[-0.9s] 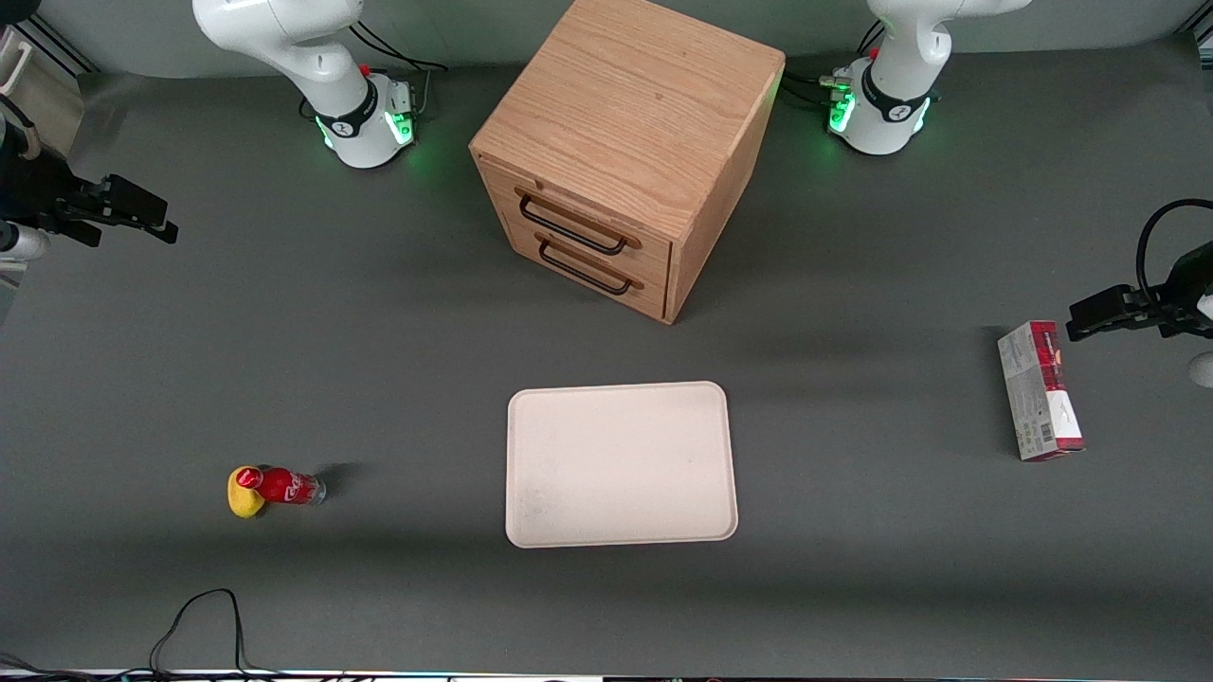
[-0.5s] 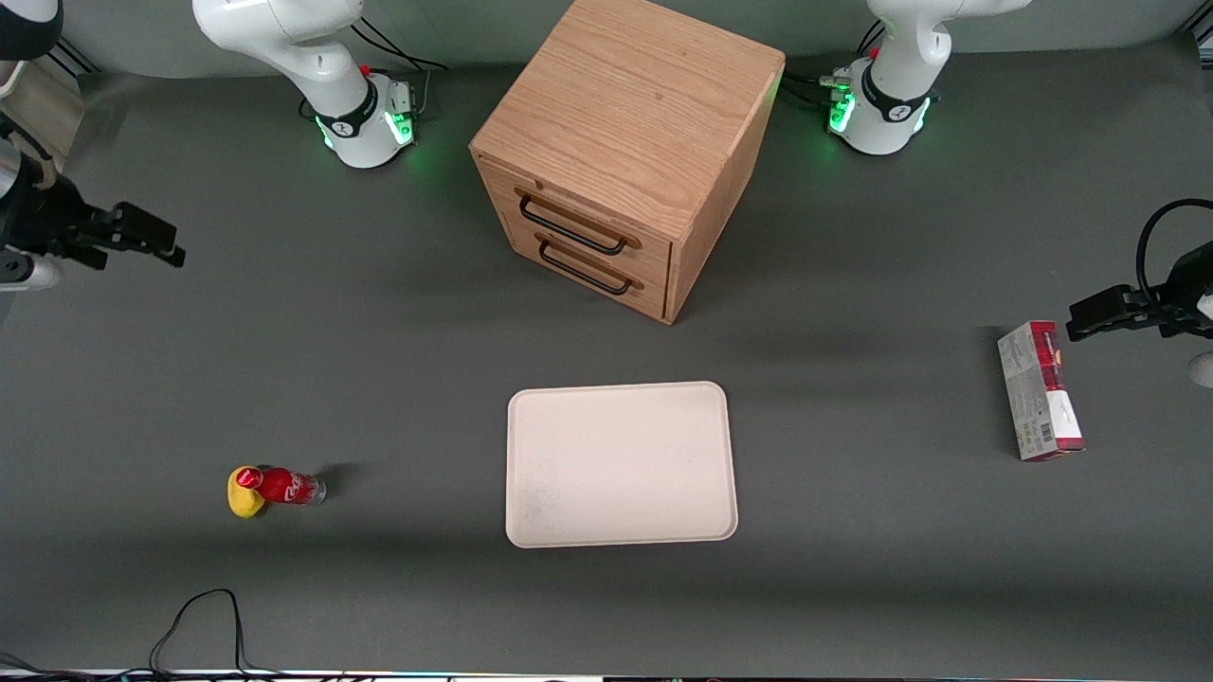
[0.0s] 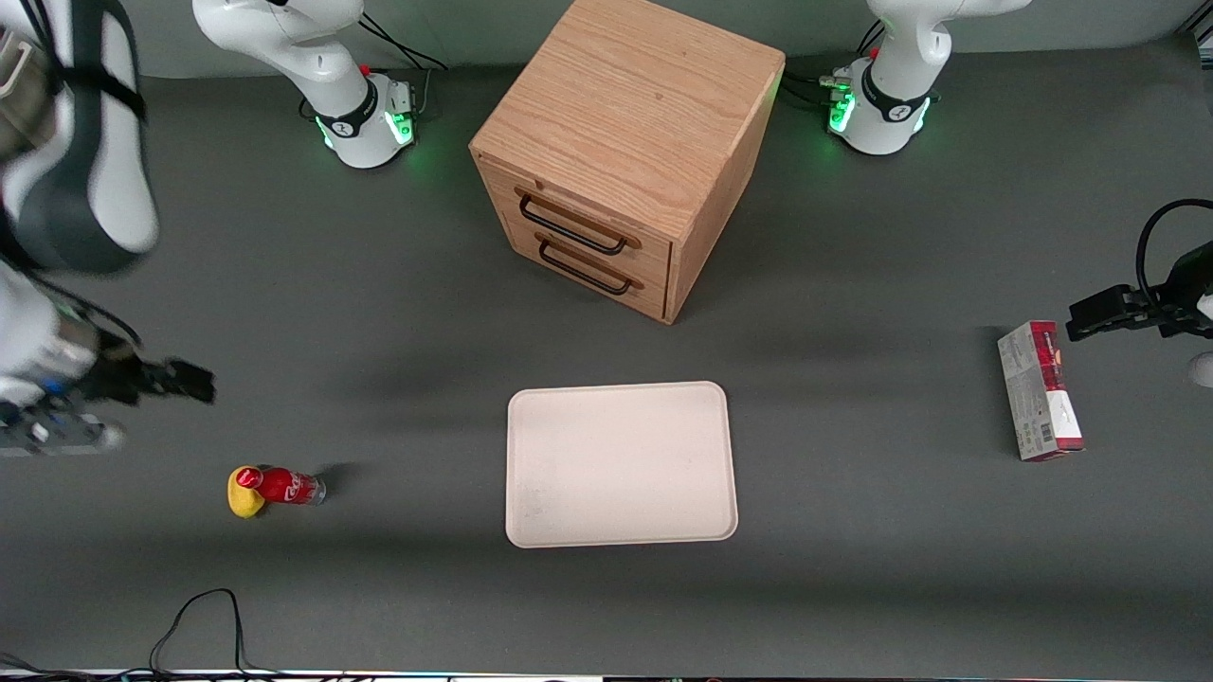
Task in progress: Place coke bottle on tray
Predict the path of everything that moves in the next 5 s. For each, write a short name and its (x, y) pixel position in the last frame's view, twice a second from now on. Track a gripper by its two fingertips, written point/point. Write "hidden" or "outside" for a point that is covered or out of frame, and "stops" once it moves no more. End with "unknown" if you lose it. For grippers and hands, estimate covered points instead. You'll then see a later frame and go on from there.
red coke bottle: (282, 487) (282, 487) (282, 487) (282, 487) (286, 492) (260, 461) (369, 476) (489, 496) (521, 499) stops
gripper: (143, 401)/(211, 399) (213, 475)/(273, 471) (227, 484)/(277, 480) (236, 486)/(275, 482) (250, 488)/(269, 486) (213, 465)/(237, 461) (342, 443)/(367, 438) (479, 486)/(500, 481) (496, 496)/(516, 492) (496, 496)/(526, 491) (434, 489)/(497, 483)

